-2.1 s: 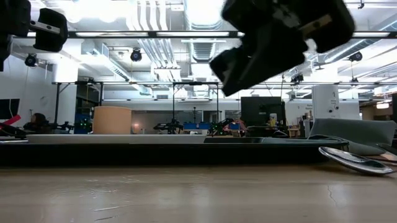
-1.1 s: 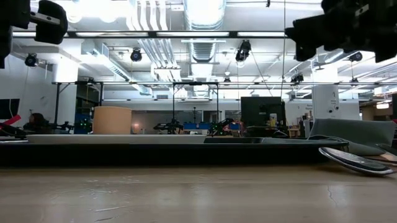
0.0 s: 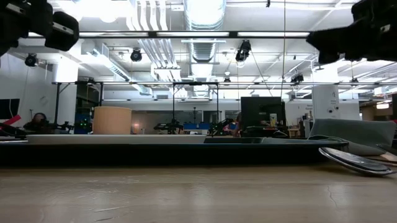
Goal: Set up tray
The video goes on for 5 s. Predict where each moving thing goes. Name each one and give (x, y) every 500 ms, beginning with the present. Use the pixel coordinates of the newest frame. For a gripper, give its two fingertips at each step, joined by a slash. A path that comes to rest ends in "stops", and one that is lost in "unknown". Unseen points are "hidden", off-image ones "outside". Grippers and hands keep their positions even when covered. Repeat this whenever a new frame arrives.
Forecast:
robot's left gripper: outside outside outside (106, 34)/(94, 27) (14, 2)/outside outside outside outside outside outside (91, 84)/(91, 84)
robot's right gripper: (312, 37)/(305, 41) (315, 74)/(307, 73) stops

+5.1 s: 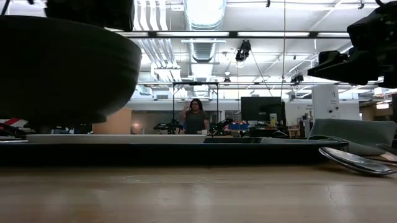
dark green bowl: (57, 70) (94, 94) (115, 108) (116, 116) stops
robot's left gripper: (93, 85)/(93, 85) (113, 95)/(113, 95) (124, 104)/(124, 104) (124, 107)/(124, 107) (124, 108)/(124, 107) (122, 109)/(121, 108) (126, 99)/(125, 97) (113, 46)/(104, 36) outside outside outside

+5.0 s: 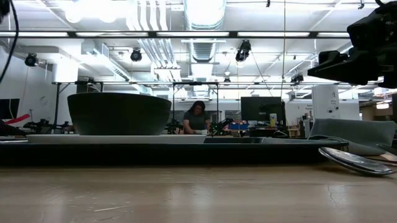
robot's right gripper: (315, 75)/(308, 74) (315, 75)/(308, 74) (315, 75)/(308, 74) (315, 75)/(308, 74) (315, 75)/(308, 74) (315, 75)/(308, 74) (315, 75)/(308, 74) (315, 75)/(308, 75) (313, 69)/(306, 68) (312, 17)/(306, 22) (313, 13)/(307, 20)

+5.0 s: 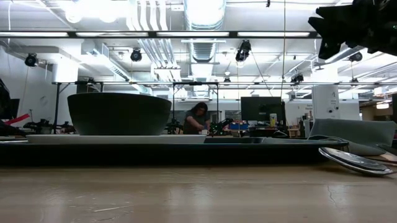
grey cloth napkin: (349, 136) (349, 136) (349, 136) (349, 136) (349, 136) (349, 136) (349, 136) (337, 132) (308, 124) (263, 116) (258, 109)
robot's right gripper: (313, 13)/(307, 20) (315, 43)/(312, 50) (330, 76)/(332, 81) (336, 100)/(338, 103) (331, 110)/(332, 113) (336, 115)/(337, 117) (334, 129)/(334, 130) (330, 123)/(330, 123) (294, 103)/(294, 103) (257, 95)/(257, 95) (261, 85)/(261, 85)

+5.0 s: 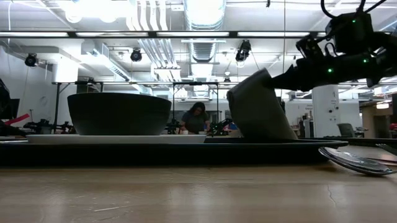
grey cloth napkin: (258, 109) (256, 106) (269, 107) (272, 109) (279, 113) (286, 118) (291, 121) (296, 125) stops
robot's right gripper: (261, 85)/(261, 85) (260, 82)/(260, 82) (272, 81)/(272, 81) (278, 87)/(277, 87) (289, 102)/(280, 109) (296, 100)/(285, 110) (296, 104)/(289, 111) (286, 135)/(283, 136) (267, 106)/(264, 114) (278, 76)/(268, 92) (274, 68)/(267, 79)

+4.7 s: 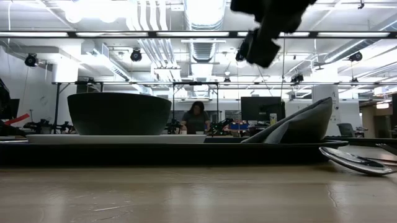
grey cloth napkin: (297, 125) (297, 125) (297, 125) (297, 125) (297, 125) (297, 125) (296, 126) (295, 126) (287, 125) (268, 123) (242, 122)
robot's right gripper: (261, 41)/(251, 61) (262, 79)/(257, 85) (255, 109)/(253, 109) (252, 114)/(253, 113) (250, 117)/(251, 115) (266, 133)/(264, 129) (257, 132)/(257, 127) (265, 136)/(265, 135) (264, 136)/(264, 135) (237, 119)/(237, 119) (213, 108)/(213, 108)

